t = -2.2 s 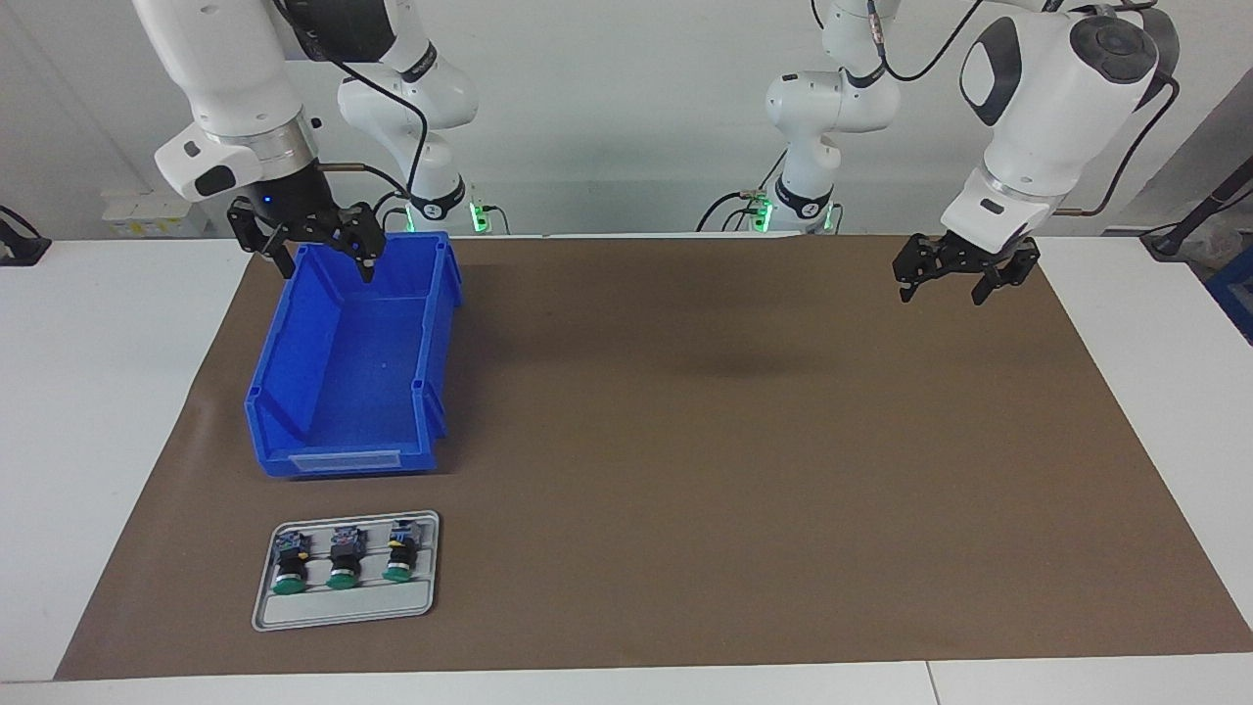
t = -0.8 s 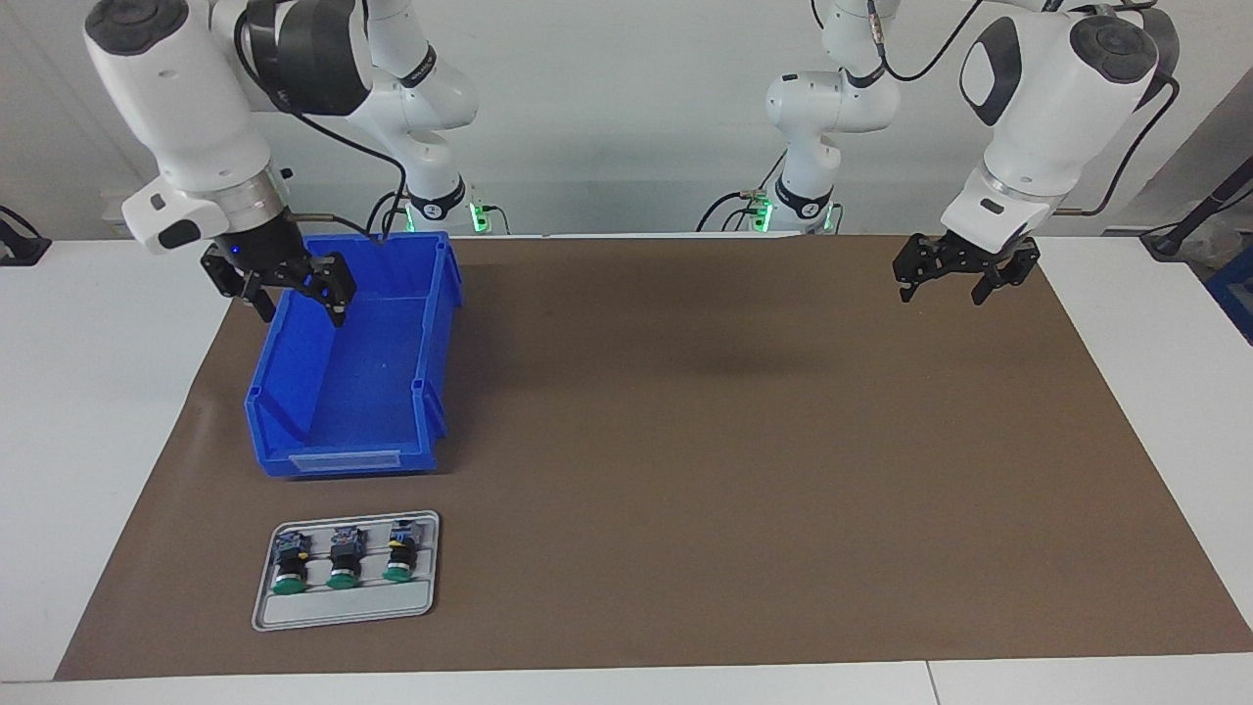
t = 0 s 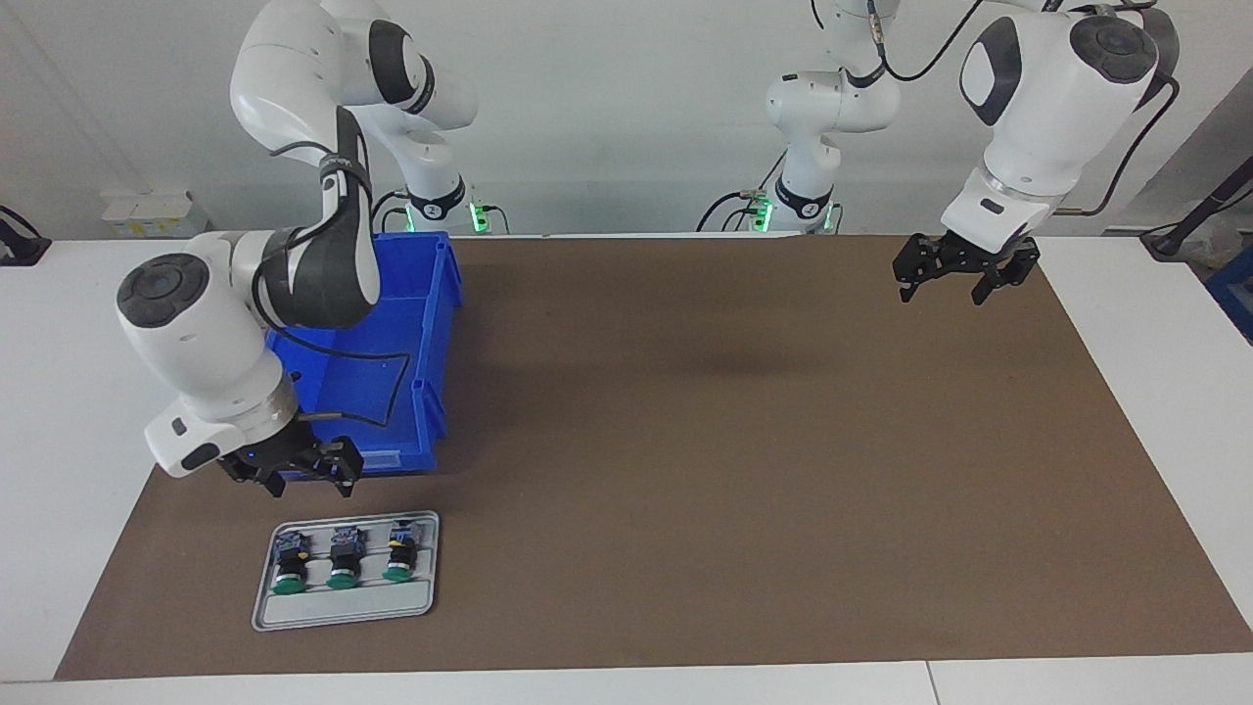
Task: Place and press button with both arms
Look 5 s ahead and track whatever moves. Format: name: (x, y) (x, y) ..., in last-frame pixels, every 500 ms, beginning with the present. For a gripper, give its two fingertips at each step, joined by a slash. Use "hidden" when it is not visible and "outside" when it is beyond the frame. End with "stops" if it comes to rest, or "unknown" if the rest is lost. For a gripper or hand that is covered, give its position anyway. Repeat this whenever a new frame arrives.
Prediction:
green-capped push button: (345, 558) (345, 558) (345, 558) (345, 558) (346, 558) (337, 534) (432, 498) (554, 455) (648, 412) (682, 393) (685, 390)
robot's right gripper: (281, 497)/(345, 497) (299, 542)/(359, 538) (306, 563)/(363, 558) (316, 566)/(370, 562) (332, 566)/(360, 564) (318, 546)/(346, 547) (406, 495)/(429, 504) (544, 452)/(559, 470) (651, 399)/(662, 416) (676, 384)/(683, 402) (675, 386)/(679, 403)

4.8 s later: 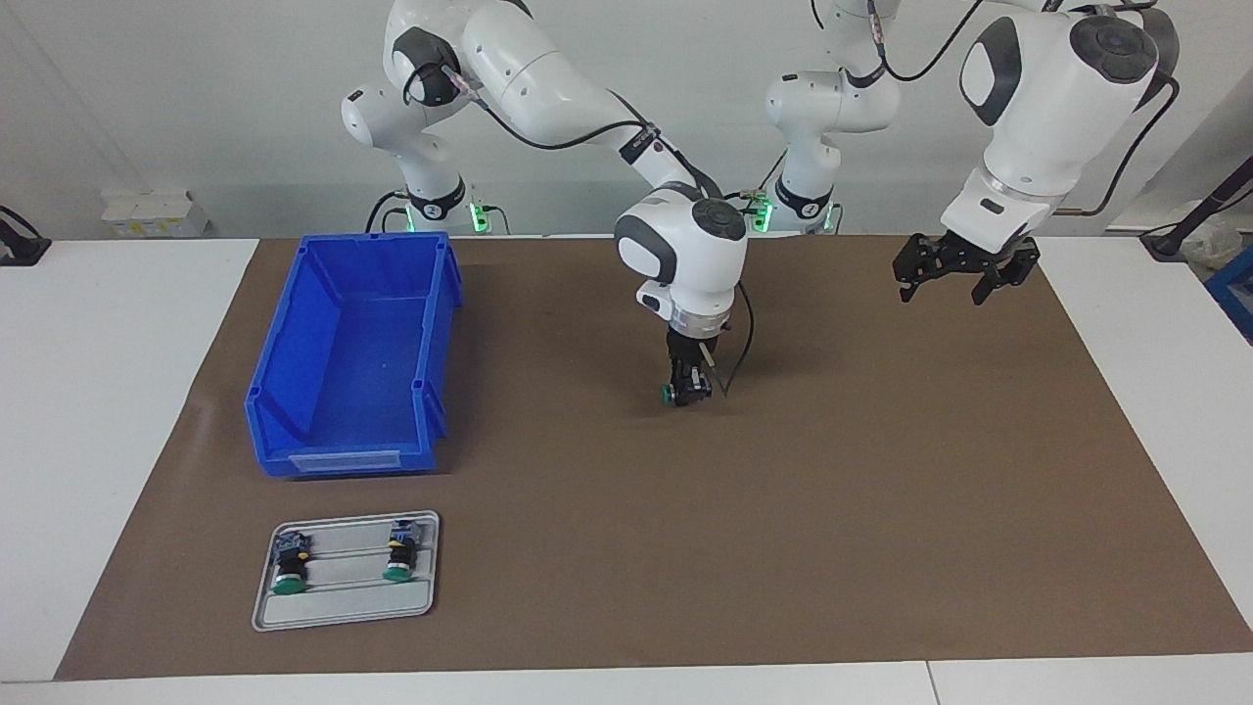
robot's left gripper: (909, 296)/(976, 297) (909, 296)/(976, 297) (911, 294)/(978, 295) (910, 293)/(978, 295) (907, 293)/(974, 295) (906, 292)/(973, 294) (904, 292)/(972, 294) (903, 294)/(971, 297) (881, 291)/(951, 306) (847, 285)/(911, 316) (835, 276)/(877, 321)
robot's right gripper: (676, 386)/(680, 404) (675, 383)/(679, 402) (665, 375)/(671, 415) (611, 364)/(624, 406) (518, 346)/(547, 385) (392, 313)/(435, 344) (326, 294)/(384, 313) (291, 264)/(359, 274) stops

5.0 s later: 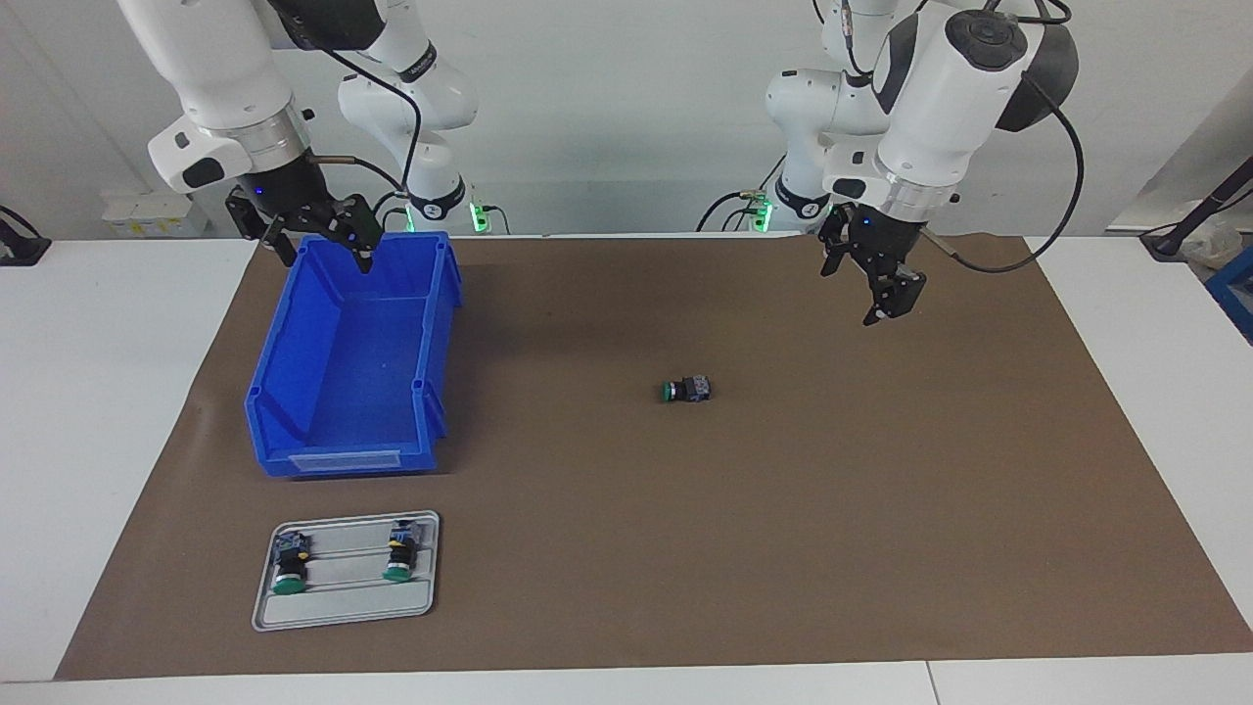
robot's left gripper: (832, 275)/(872, 320) (819, 265)/(848, 308) (807, 253)/(830, 302) (742, 259)/(756, 303) (697, 293)/(711, 336) (690, 310)/(704, 352) (669, 336)/(683, 375) (662, 354)/(676, 392) (664, 363)/(678, 401) (663, 369)/(677, 406) (663, 375)/(675, 405)

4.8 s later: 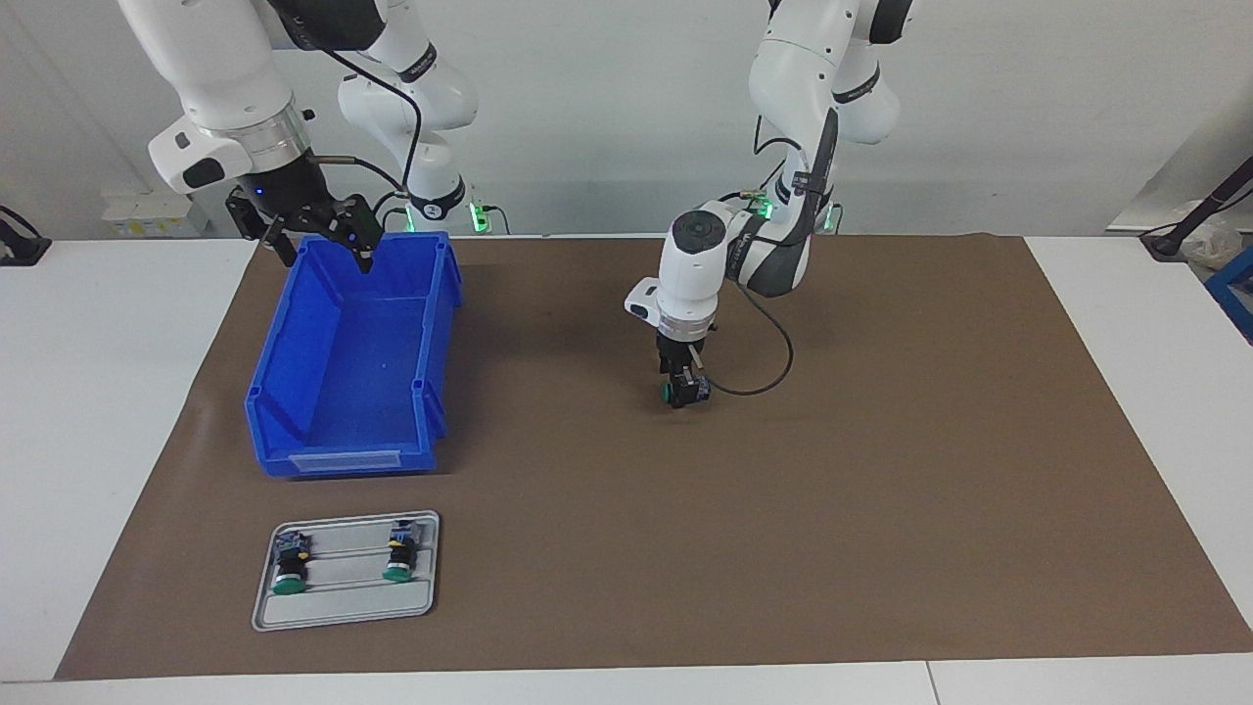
green-capped push button: (685, 390) (685, 390) (685, 390) (685, 391) (692, 399) (709, 415) (731, 420) (781, 401) (772, 383) (733, 370) (719, 370)
robot's left gripper: (663, 372)/(676, 406) (665, 379)/(675, 404) (667, 383)/(674, 401) (670, 386)/(676, 400) (673, 395)/(681, 409) (695, 414)/(709, 428) (753, 413)/(766, 430) (777, 391)/(788, 409) (770, 378)/(782, 394) (732, 360)/(746, 377) (712, 359)/(726, 378)

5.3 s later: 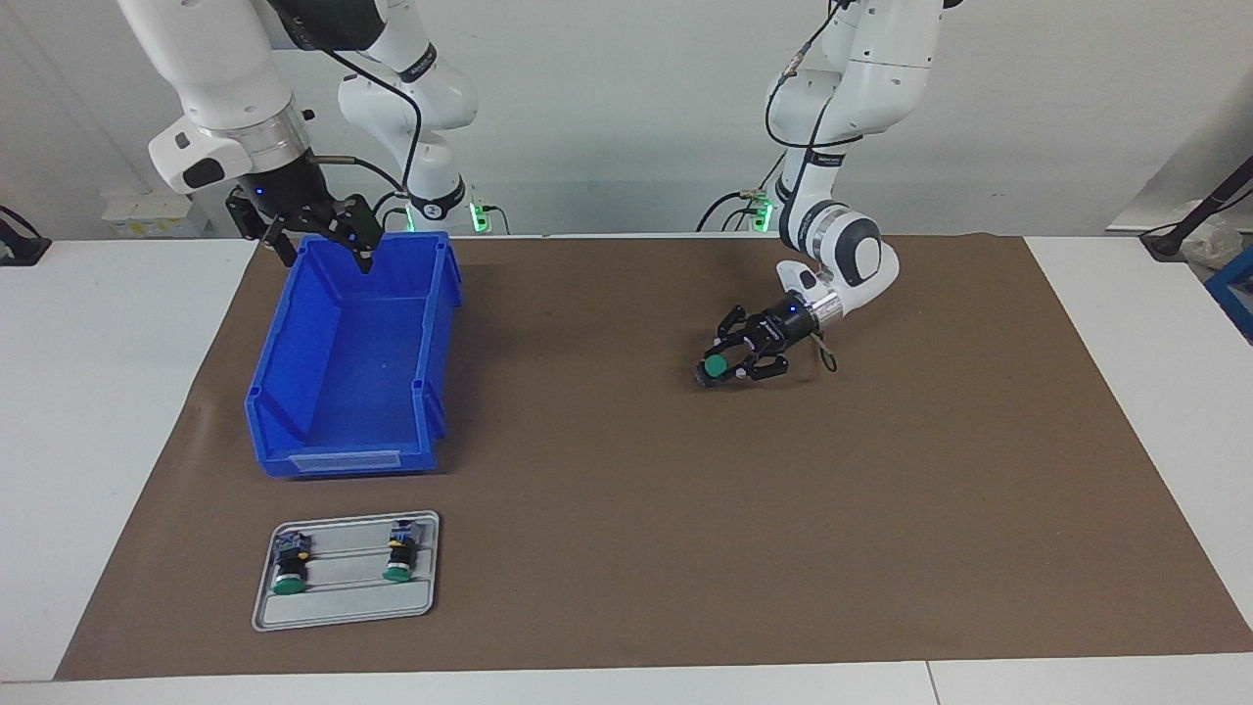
robot's left gripper: (705, 359)/(721, 379) (699, 349)/(721, 378) (705, 347)/(732, 382) (755, 352)/(778, 382) (839, 357)/(863, 391) (878, 346)/(904, 385) (808, 329)/(839, 360) (734, 327)/(741, 331) (714, 338)/(714, 339) (696, 344)/(697, 344) (699, 349)/(700, 349)

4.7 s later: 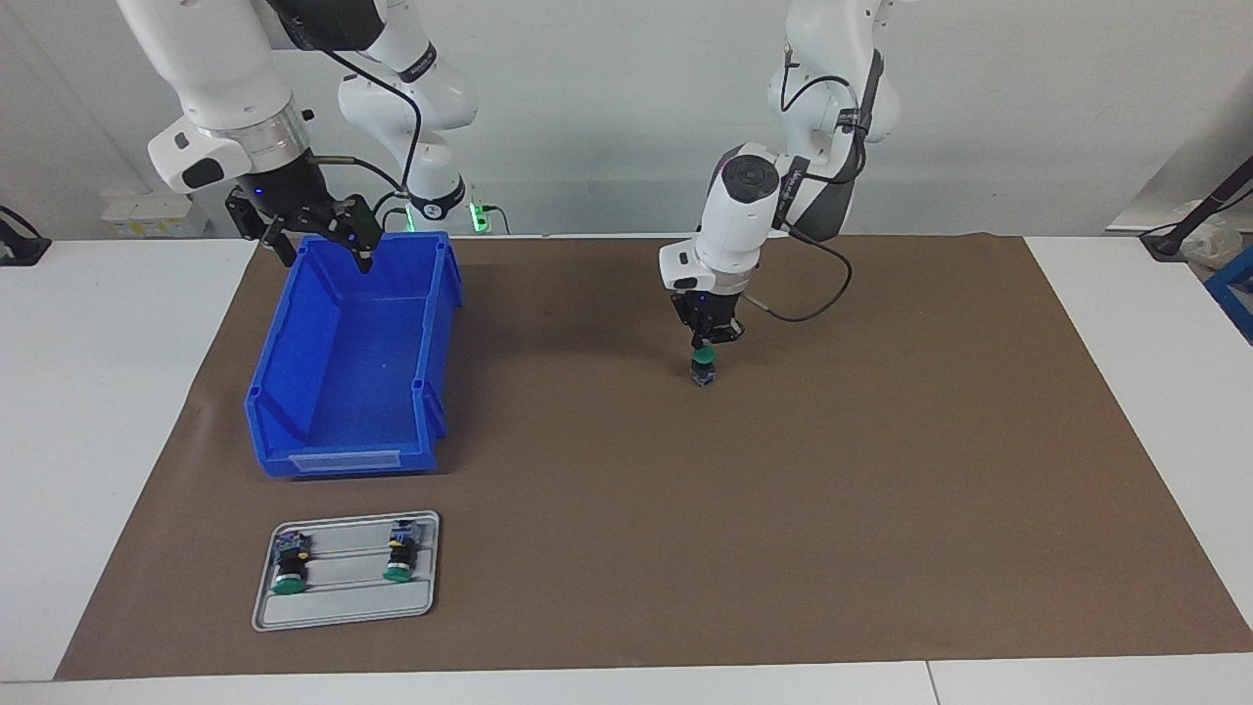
robot's left gripper: (696, 344)/(696, 345) (721, 357)/(722, 357) (834, 346)/(861, 355) (928, 303)/(972, 309) (938, 279)/(984, 279) (937, 285)/(985, 284) (932, 290)/(994, 288) (930, 291)/(996, 289) (945, 291)/(1009, 287) stops
robot's right gripper: (294, 260)/(364, 267) (294, 260)/(364, 267) (304, 263)/(374, 268) (336, 264)/(404, 271) (471, 285)/(530, 299) (598, 322)/(650, 345) (654, 342)/(701, 367) (688, 367)/(732, 390) (680, 367)/(722, 392) (683, 355)/(722, 381) (688, 362)/(717, 382)

